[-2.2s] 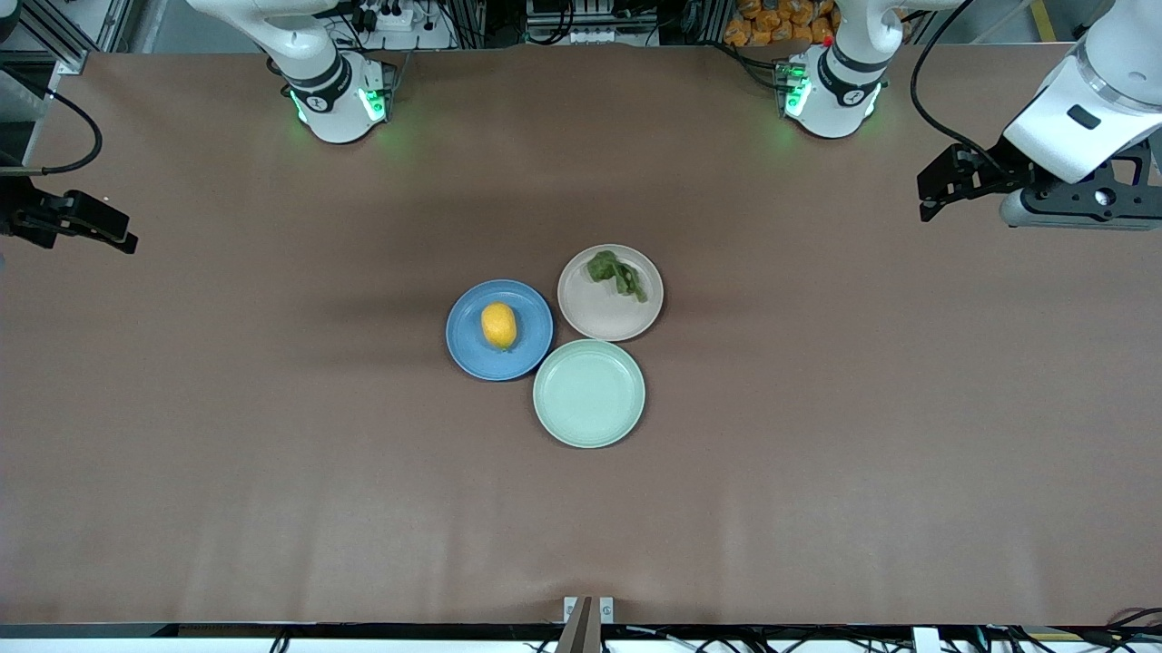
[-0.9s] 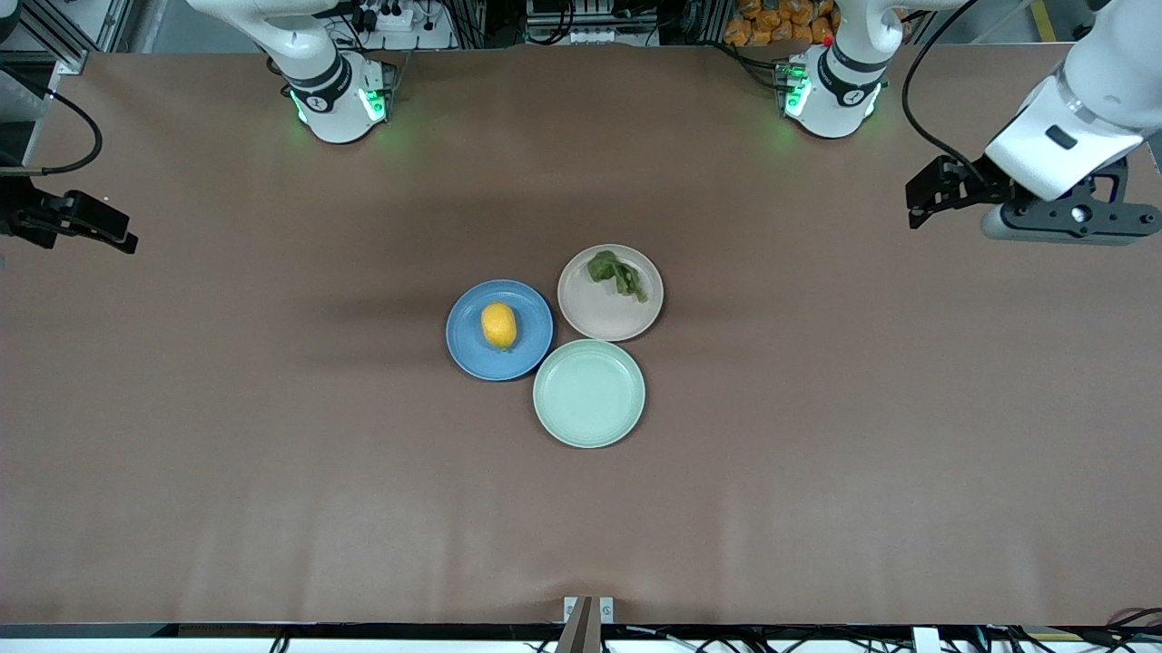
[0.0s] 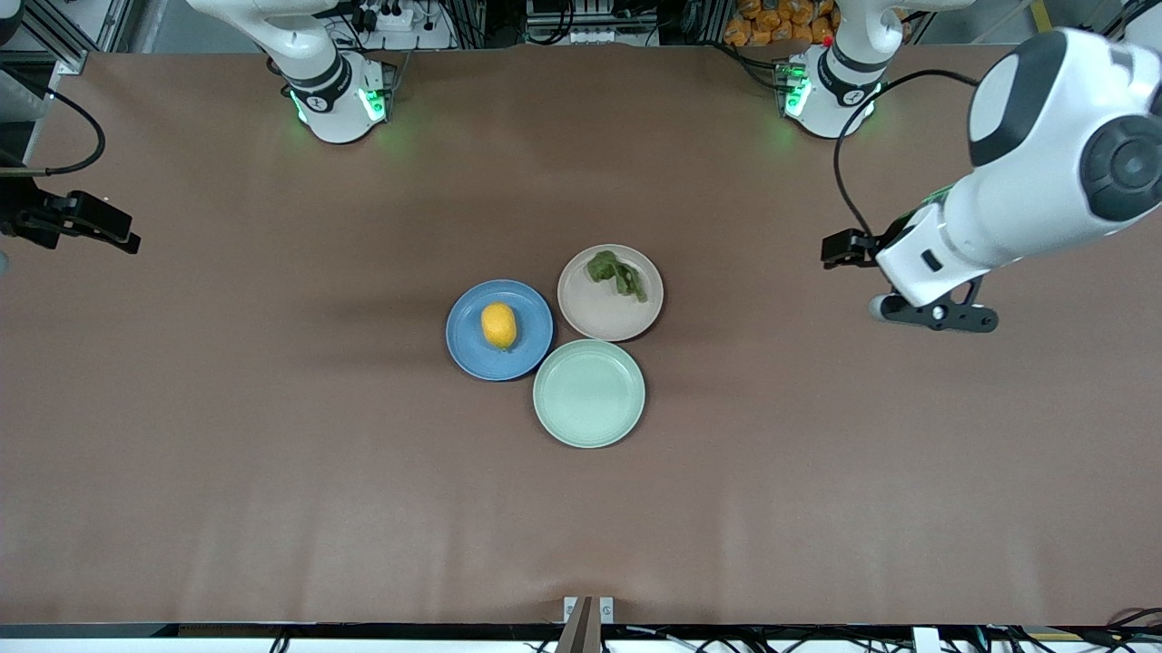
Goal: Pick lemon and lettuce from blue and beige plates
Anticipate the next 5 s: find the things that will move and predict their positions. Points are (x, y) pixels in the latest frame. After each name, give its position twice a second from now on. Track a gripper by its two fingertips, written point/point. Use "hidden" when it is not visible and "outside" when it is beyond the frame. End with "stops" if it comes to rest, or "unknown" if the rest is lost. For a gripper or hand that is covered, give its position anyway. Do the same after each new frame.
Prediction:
robot's left gripper: (830, 263)/(893, 272) (787, 272)/(846, 284) (733, 270)/(788, 282) (688, 270)/(740, 274) (646, 268)/(695, 262) (616, 266)/(661, 255) (607, 269)/(651, 258) (599, 274)/(642, 263) (593, 277)/(636, 267) (605, 276)/(621, 272) (616, 279)/(618, 278)
robot's right gripper: (61, 242)/(135, 247) (82, 241)/(156, 244) (142, 237)/(217, 239) (210, 237)/(281, 236) (273, 255)/(342, 251) (336, 290)/(399, 286) (368, 309)/(427, 306) (404, 320)/(460, 318) (432, 325)/(484, 323) (449, 328)/(498, 326) (462, 325)/(510, 323)

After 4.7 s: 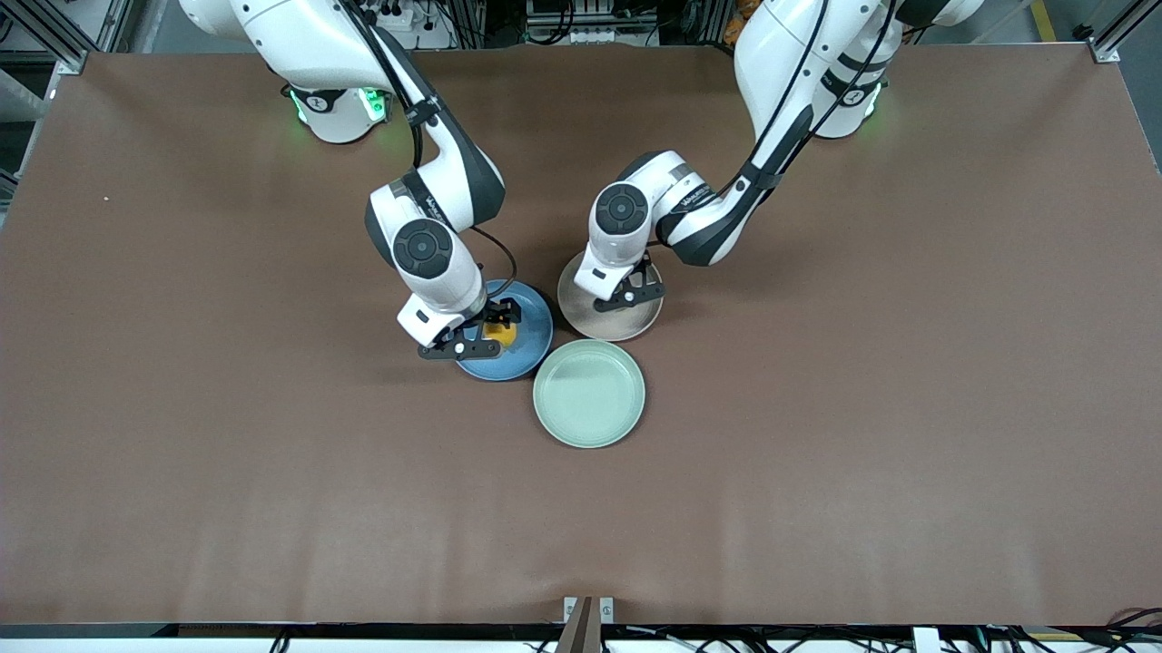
yellow lemon: (499, 325) (499, 325) (499, 325) (499, 325) (499, 325) (499, 325) (497, 330) (473, 346) (438, 354) (383, 352) (332, 348)
green lettuce leaf: hidden hidden hidden hidden (821, 375) (838, 400) (844, 429) stops
robot's left gripper: (611, 277)/(614, 276) (625, 288)/(627, 287) (665, 321)/(667, 320) (715, 350)/(718, 349) (782, 376)/(785, 376) (825, 388)/(829, 387) (814, 396)/(857, 393) (816, 369)/(874, 365) (824, 312)/(881, 305) (847, 283)/(911, 276) (881, 261)/(953, 257)
robot's right gripper: (455, 326)/(504, 323) (467, 328)/(514, 325) (477, 328)/(522, 325) (481, 324)/(525, 322) (490, 325)/(521, 324) (492, 325)/(519, 325) (487, 327)/(515, 327) (464, 336)/(493, 337) (432, 347)/(463, 347) (368, 347)/(401, 347) (326, 342)/(359, 342)

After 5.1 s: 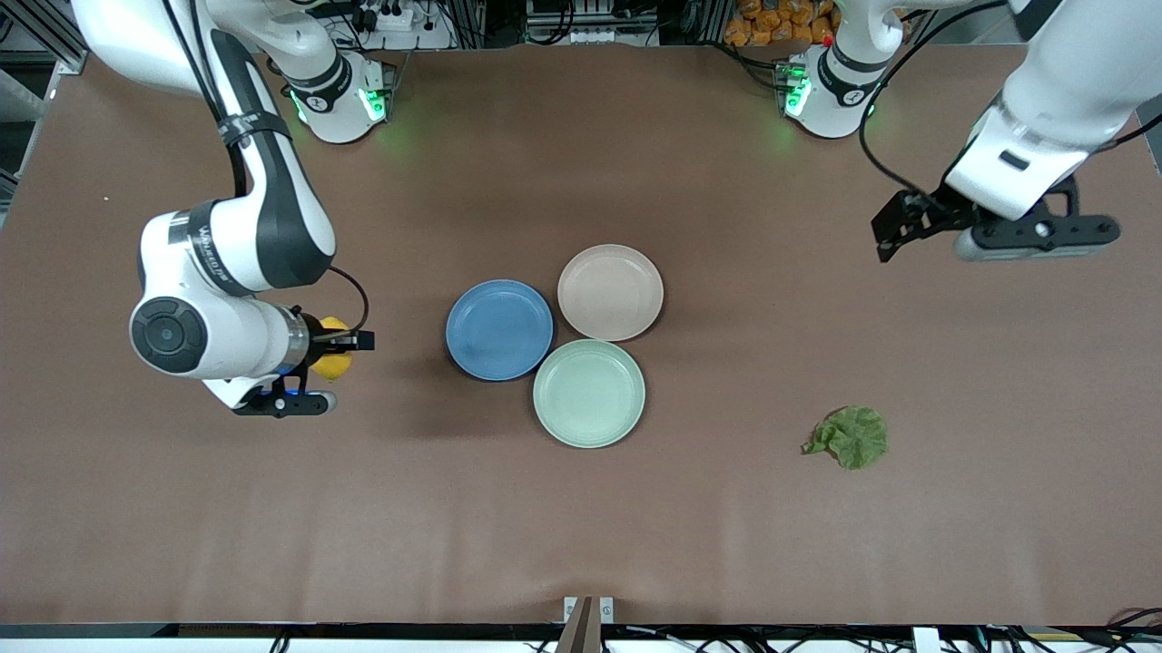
yellow lemon: (329, 348) (288, 352) (266, 352) (260, 354) (265, 352) (268, 352) (281, 352) stops
robot's left gripper: (884, 257)/(957, 254) (904, 215)/(983, 215) (905, 189)/(985, 196) (922, 189)/(1003, 194) (932, 190)/(1013, 194) stops
robot's right gripper: (324, 342)/(357, 342) (286, 346)/(318, 344) (263, 347)/(296, 344) (255, 351)/(287, 347) (261, 349)/(292, 344) (262, 352)/(291, 347) (275, 352)/(303, 347) (276, 350)/(304, 345) (281, 354)/(308, 349) (284, 358)/(310, 353) (275, 358)/(317, 350)

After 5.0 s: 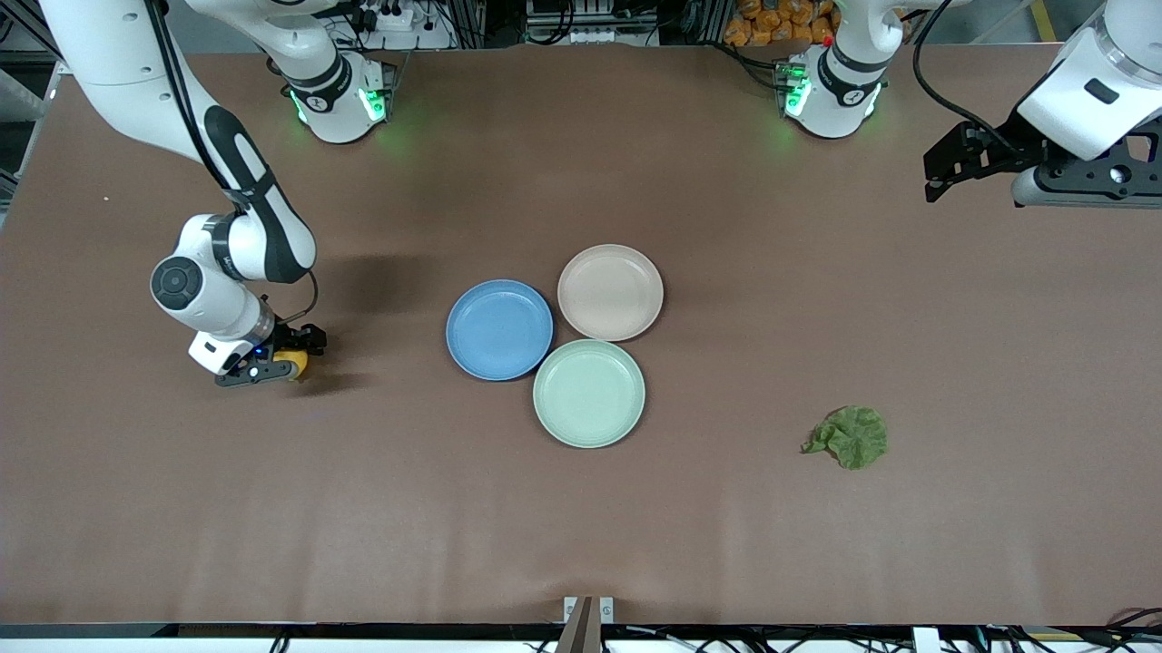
robot's left gripper: (931, 197)/(1012, 200) (929, 206)/(1009, 210) (940, 220)/(1018, 217) (947, 239)/(1023, 233) (946, 253)/(1020, 246) (989, 263)/(1059, 251) (975, 261)/(1046, 251) (975, 257)/(1047, 247) (967, 256)/(1040, 247) (972, 258)/(1044, 249) (972, 256)/(1047, 253)
robot's right gripper: (276, 358)/(317, 350) (272, 358)/(318, 350) (264, 356)/(310, 348) (244, 359)/(293, 350) (227, 362)/(278, 352) (192, 364)/(247, 354) (163, 352)/(221, 342) (153, 316)/(213, 311) (125, 298)/(190, 293) (85, 264)/(156, 259) (68, 240)/(142, 235)

